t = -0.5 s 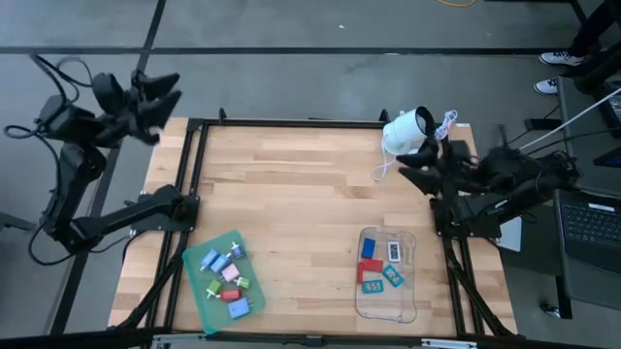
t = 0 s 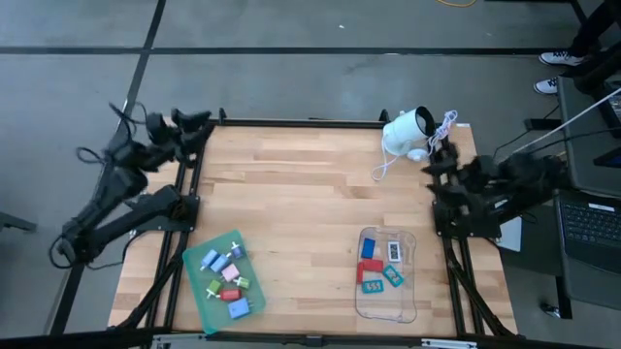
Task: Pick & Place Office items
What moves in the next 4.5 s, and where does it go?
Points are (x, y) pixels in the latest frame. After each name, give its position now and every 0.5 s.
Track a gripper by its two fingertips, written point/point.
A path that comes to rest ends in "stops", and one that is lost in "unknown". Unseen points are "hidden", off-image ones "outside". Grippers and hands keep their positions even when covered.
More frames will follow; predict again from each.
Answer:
robot's left gripper: (209, 108)/(212, 120) (228, 142)/(231, 151) (237, 155)/(242, 162) (240, 158)/(245, 167) stops
robot's right gripper: (430, 185)/(424, 169) (405, 194)/(403, 183) (395, 201)/(394, 191) stops

